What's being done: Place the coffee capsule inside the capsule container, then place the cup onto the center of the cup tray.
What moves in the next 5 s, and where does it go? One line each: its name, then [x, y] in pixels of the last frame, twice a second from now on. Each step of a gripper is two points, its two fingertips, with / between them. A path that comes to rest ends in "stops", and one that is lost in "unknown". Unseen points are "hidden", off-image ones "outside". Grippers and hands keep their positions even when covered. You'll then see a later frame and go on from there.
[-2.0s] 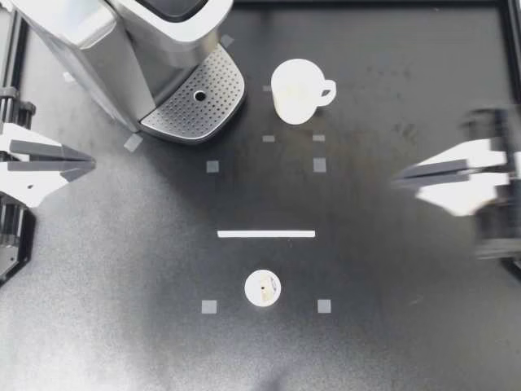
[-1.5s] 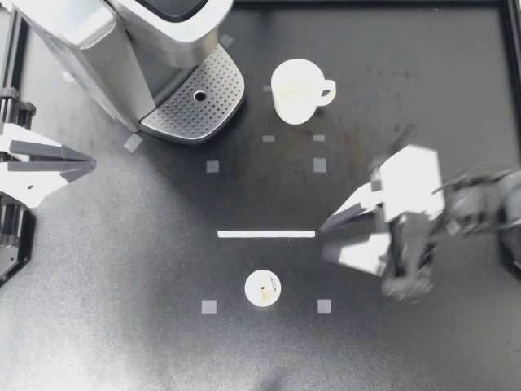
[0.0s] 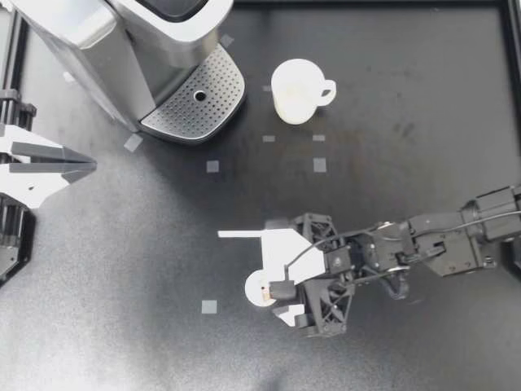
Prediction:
white coffee capsule: [263, 288] [263, 288] [263, 288] [263, 288] [249, 261] [269, 231] [279, 223] [289, 216] stops
robot's left gripper: [91, 162]/[90, 174] [89, 161]/[88, 173] [88, 161]/[87, 173] [88, 161]/[87, 173] [137, 166]/[136, 177] [173, 128]/[175, 138] [186, 77]/[189, 87] [212, 63]/[214, 70] [211, 64]/[213, 70] [208, 49]/[209, 55] [198, 33]/[200, 38]
robot's right gripper: [278, 320]/[274, 258] [269, 322]/[263, 260] [266, 321]/[261, 262] [264, 312]/[260, 270] [253, 282]/[252, 236] [278, 252]/[276, 205] [298, 236]/[299, 191] stops

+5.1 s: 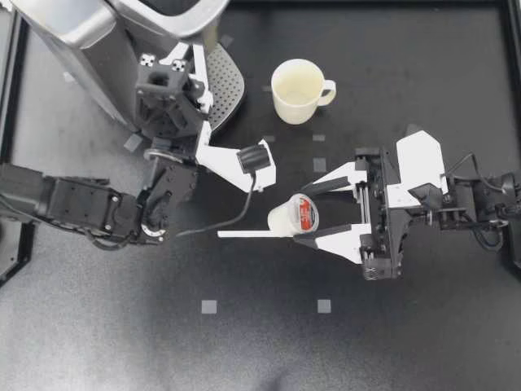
white coffee capsule: [293, 216] [293, 216] [293, 216] [293, 216] [292, 206] [288, 155] [283, 104] [254, 22] [233, 8] [216, 11] [207, 14]
silver coffee machine lid: [169, 10] [167, 8] [164, 5] [158, 3] [150, 2] [147, 1] stops
robot's left gripper: [197, 30]/[199, 35] outside outside outside outside outside outside outside stops
robot's right gripper: [301, 237]/[301, 192] [301, 237]/[301, 192] [301, 237]/[301, 193] [301, 236]/[302, 192] [301, 237]/[302, 193] [303, 233]/[303, 188] [295, 151]/[301, 97] [255, 48]/outside [230, 25]/outside [212, 33]/outside [207, 36]/outside

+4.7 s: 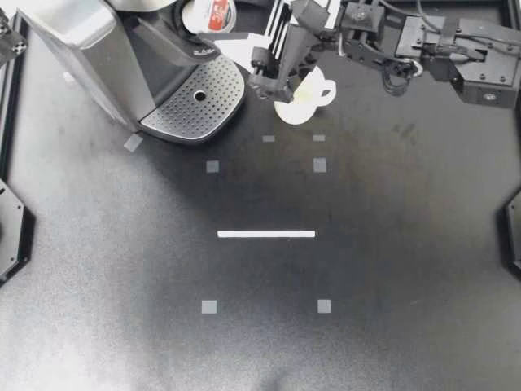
silver coffee machine lid: [143, 1] [143, 1] [143, 1] [143, 1] [143, 1] [143, 1] [143, 1] [156, 3] [164, 6] [168, 9] [171, 12]
robot's left gripper: outside outside outside outside outside outside outside outside outside outside [192, 10]/[197, 18]
robot's right gripper: [207, 36]/outside [203, 36]/outside [194, 45]/outside [193, 46]/outside [217, 43]/outside [290, 29]/outside [307, 34]/outside [309, 33]/outside [308, 39]/outside [310, 46]/outside [319, 54]/outside

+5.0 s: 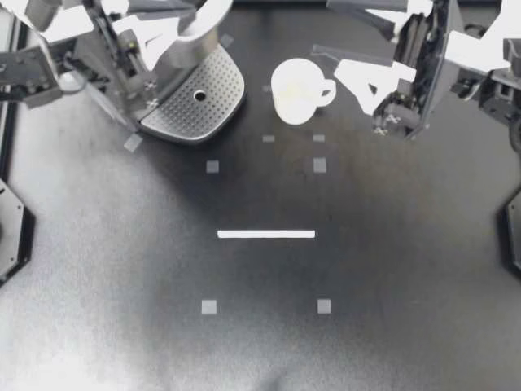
cream cup with handle: [299, 91] [299, 91] [299, 91] [299, 91] [299, 91] [299, 91] [299, 91] [299, 91] [299, 91] [282, 87] [260, 81]
robot's left gripper: [192, 10]/[197, 18] outside outside [123, 43]/[128, 53] [115, 48]/[119, 58] [113, 47]/[117, 57] stops
robot's right gripper: [319, 54]/outside [303, 67]/[324, 8] [310, 73]/[323, 20] [340, 80]/[340, 34] [337, 88]/[338, 48] [333, 98]/[336, 59] [331, 105]/[334, 67] [330, 111]/[333, 75] [329, 102]/[330, 81] [327, 96]/[327, 90] [289, 88]/[289, 82]

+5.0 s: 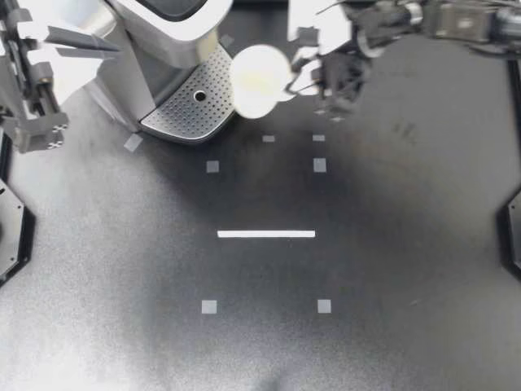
cream cup with handle: [260, 81] [231, 77] [220, 78] [211, 77] [205, 78] stops
robot's left gripper: [112, 51]/[116, 61] [99, 53]/[103, 63] [98, 52]/[102, 62] [98, 52]/[102, 62] [100, 55]/[104, 65] [100, 54]/[104, 64] outside outside outside outside outside
robot's right gripper: [289, 88]/[289, 82] [259, 80]/[260, 75] [250, 82]/[250, 76] [240, 82]/[240, 77] [235, 84]/[235, 76] [236, 97]/[237, 66] [258, 87]/[261, 54] [280, 96]/[288, 69] [281, 123]/[287, 94] stops

